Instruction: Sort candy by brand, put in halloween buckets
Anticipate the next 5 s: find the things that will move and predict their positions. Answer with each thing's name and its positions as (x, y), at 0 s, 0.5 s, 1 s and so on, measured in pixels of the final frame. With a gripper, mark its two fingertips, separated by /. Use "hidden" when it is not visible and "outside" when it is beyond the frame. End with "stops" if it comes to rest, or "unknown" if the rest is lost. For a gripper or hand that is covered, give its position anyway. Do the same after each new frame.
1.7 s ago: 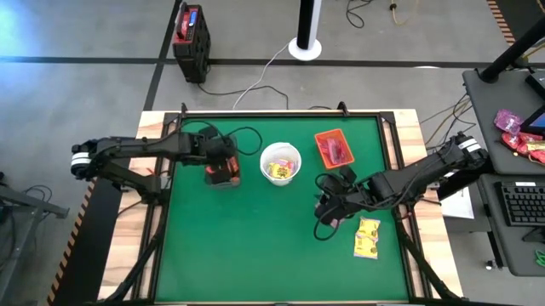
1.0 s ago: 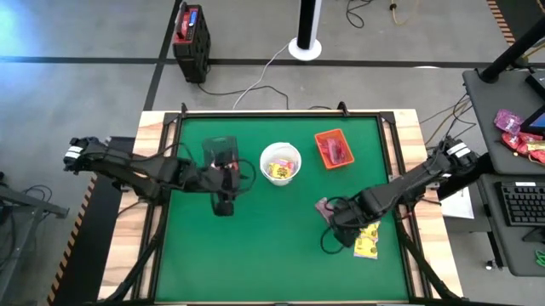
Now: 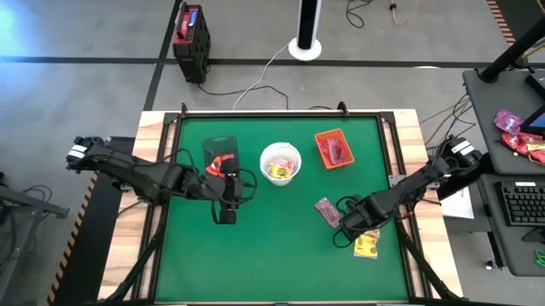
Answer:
yellow candy packet: (368, 230) (337, 206) (306, 182) (282, 163) stops
right gripper: (369, 228)/(364, 233) (341, 203)/(336, 208) (313, 177)/(308, 184) (295, 161)/(290, 168) (317, 181)/(308, 191) (335, 199)/(323, 210) (336, 206)/(324, 216) (331, 209)/(327, 213) (331, 203)/(326, 207) (332, 187)/(325, 193) (333, 168)/(325, 177)

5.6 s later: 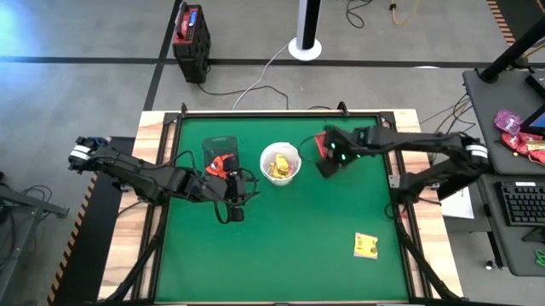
yellow candy packet: (366, 246) (366, 246) (366, 246) (351, 241) (325, 234) (299, 226) (292, 224) (291, 224) (289, 223) (287, 213) (283, 182)
left gripper: (259, 179)/(261, 193) (259, 181)/(261, 193) (259, 181)/(261, 194) (259, 181)/(261, 194) (259, 182)/(261, 195) (260, 183)/(261, 196) (257, 194)/(257, 206) (251, 200)/(251, 212) stops
right gripper: (336, 146)/(324, 157) (356, 209)/(343, 220) (367, 236)/(355, 247) (356, 232)/(345, 241) (338, 221)/(328, 229) (320, 210)/(311, 216) (302, 210)/(297, 224) (295, 215)/(290, 229) (292, 216)/(287, 229) (288, 211)/(286, 216) (285, 179)/(283, 184)

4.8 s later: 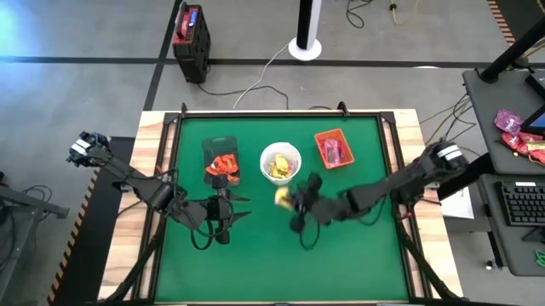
yellow candy packet: (284, 197) (282, 159) stops
left gripper: (251, 199)/(251, 212) (252, 198)/(252, 211) (246, 187)/(245, 199) (238, 168)/(238, 182) (200, 162)/(200, 173) (222, 175)/(222, 180) (231, 179)/(231, 182) stops
right gripper: (286, 196)/(284, 200) (284, 154)/(280, 160) (282, 160)/(280, 170) (282, 166)/(281, 179) (324, 162)/(324, 171) (338, 167)/(338, 173) (343, 170)/(343, 174) (343, 172)/(343, 176) stops

